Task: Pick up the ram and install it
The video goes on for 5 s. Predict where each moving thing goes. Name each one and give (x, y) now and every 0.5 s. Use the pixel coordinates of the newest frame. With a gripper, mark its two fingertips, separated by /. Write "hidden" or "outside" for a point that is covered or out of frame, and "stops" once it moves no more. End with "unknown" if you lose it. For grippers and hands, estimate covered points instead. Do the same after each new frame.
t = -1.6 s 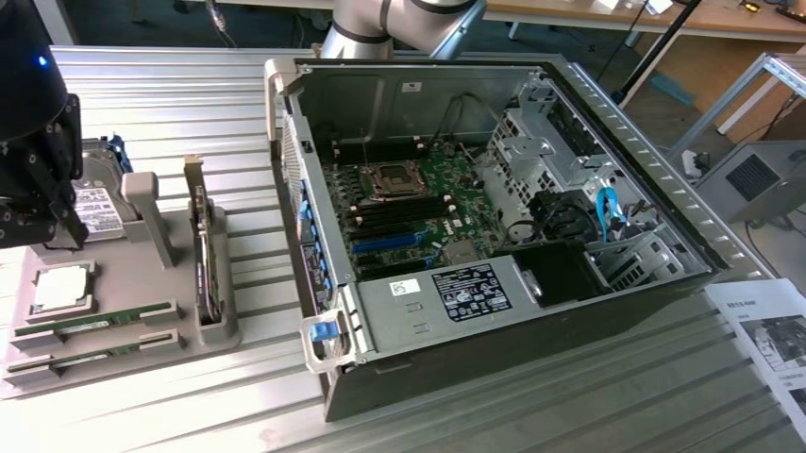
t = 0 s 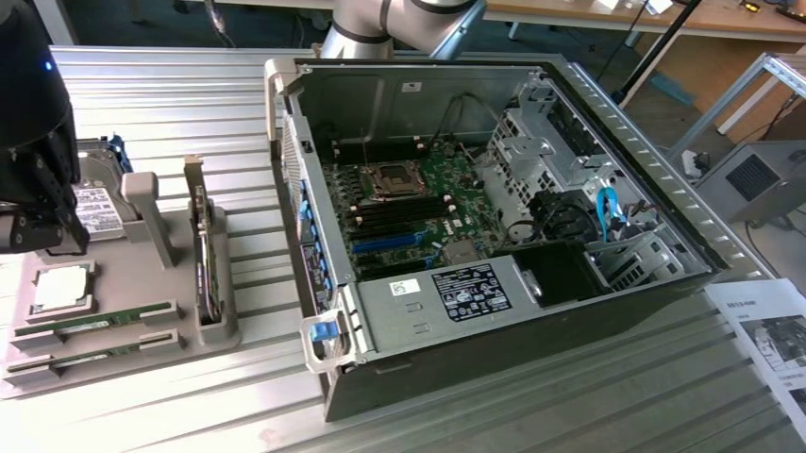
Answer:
gripper: (86, 255)/(86, 256) (88, 261)/(88, 262) (90, 272)/(90, 273) (90, 273)/(90, 273) (90, 273)/(90, 273) (90, 273)/(90, 273) (92, 266)/(89, 281) stops

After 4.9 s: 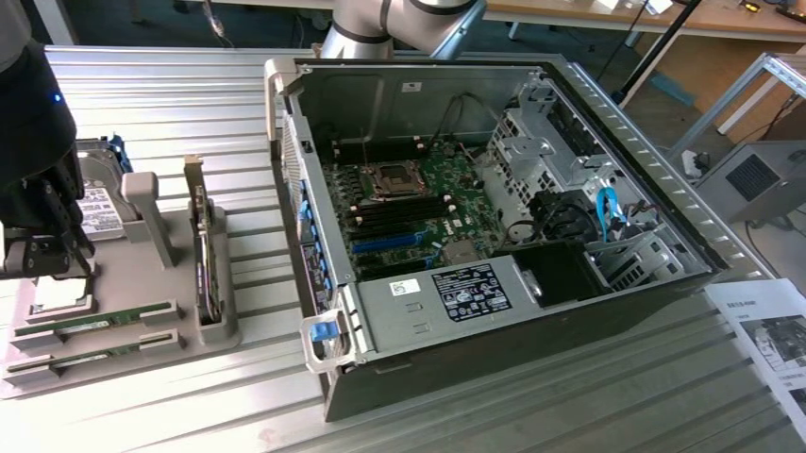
gripper: (92, 266)/(90, 281) (93, 268)/(91, 284) (96, 273)/(93, 288) (98, 277)/(96, 292) (101, 281)/(98, 296) (103, 284)/(101, 299) (105, 287)/(103, 302) (107, 290)/(105, 305) (109, 293)/(107, 308) stops

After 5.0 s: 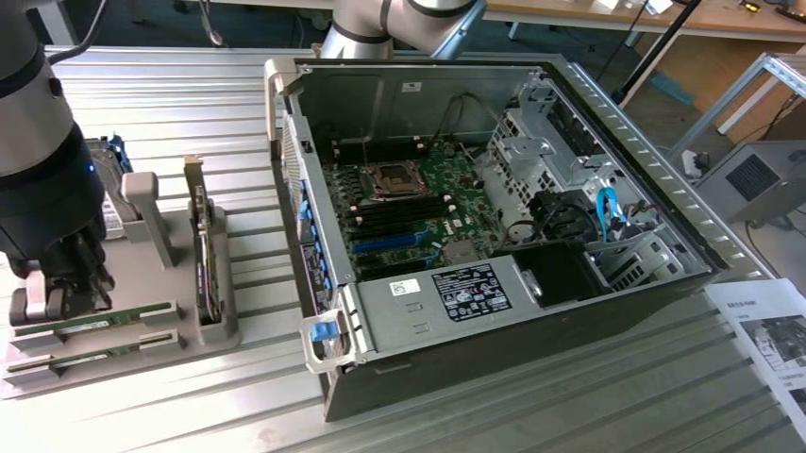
gripper: (112, 298)/(111, 313) (114, 301)/(112, 315) (115, 303)/(114, 318) (117, 305)/(115, 320) (118, 307)/(117, 322) (120, 310)/(119, 324) (122, 312)/(120, 327) (123, 315)/(122, 329) stops

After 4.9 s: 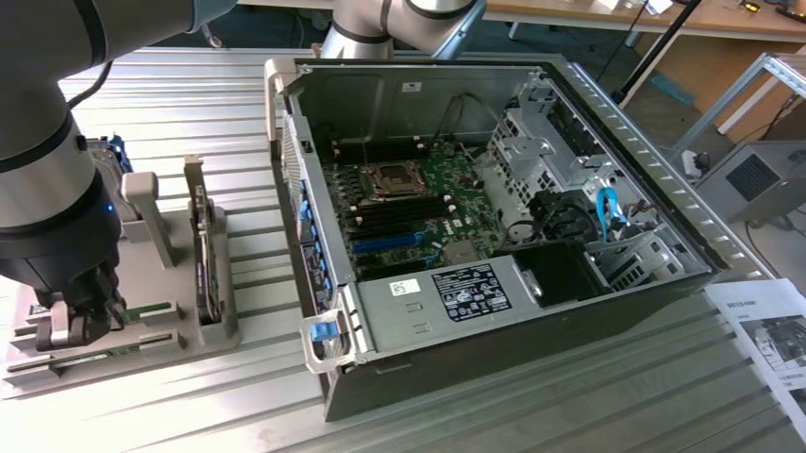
gripper: (125, 320)/(124, 334) (125, 321)/(124, 335) (125, 320)/(124, 334) (125, 319)/(124, 333) (125, 319)/(124, 334) (126, 322)/(125, 336) (128, 325)/(127, 339) (129, 328)/(128, 342) (130, 330)/(129, 344) stops

